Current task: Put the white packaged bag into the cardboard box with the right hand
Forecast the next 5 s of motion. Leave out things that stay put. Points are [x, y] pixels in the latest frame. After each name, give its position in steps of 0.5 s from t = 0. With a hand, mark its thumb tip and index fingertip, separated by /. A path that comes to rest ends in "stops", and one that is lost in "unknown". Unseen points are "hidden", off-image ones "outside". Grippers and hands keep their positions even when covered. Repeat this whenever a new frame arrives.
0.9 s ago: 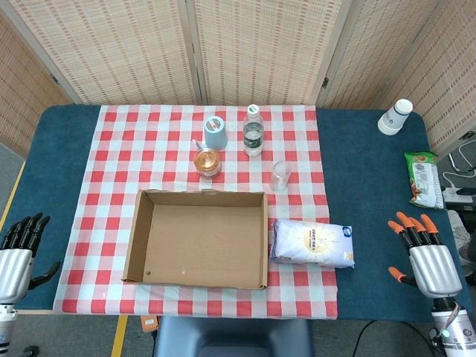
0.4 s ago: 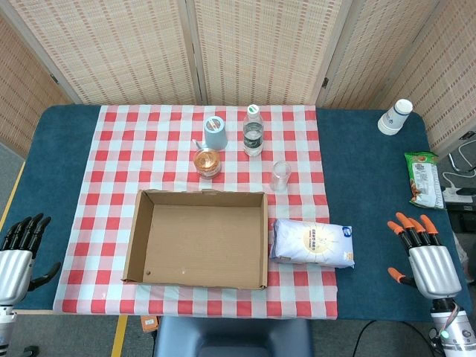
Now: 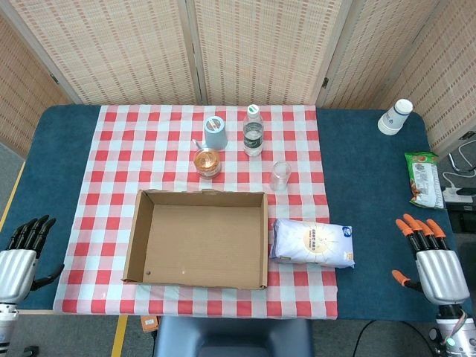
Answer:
white packaged bag: [312, 243] [312, 243] [312, 243] [312, 243] [309, 245] [310, 245] [315, 239] [295, 222] [227, 222] [208, 224] [202, 227]
left robot hand: [63, 265]/[55, 219] [63, 264]/[55, 218] [59, 263]/[49, 216] [59, 263]/[48, 217] [58, 263]/[48, 216] [59, 263]/[48, 216] [58, 263]/[47, 216] [62, 263]/[51, 217] [55, 262]/[42, 215] [52, 262]/[38, 215] [51, 262]/[36, 215]
right robot hand: [393, 271]/[396, 220] [371, 273]/[367, 219] [336, 267]/[327, 214] [321, 265]/[312, 214] [315, 265]/[305, 214] [314, 261]/[309, 222] [319, 257]/[313, 217] [307, 248]/[294, 199] [240, 244]/[218, 200] [217, 244]/[198, 202] [205, 246]/[186, 202]

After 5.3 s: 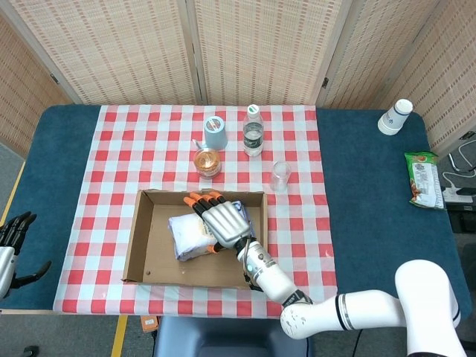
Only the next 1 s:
left robot hand: [51, 262]/[36, 215] [52, 262]/[38, 215] [57, 264]/[46, 217]
right robot hand: [207, 248]/[184, 199] [235, 235]/[211, 182] [336, 231]/[327, 177]

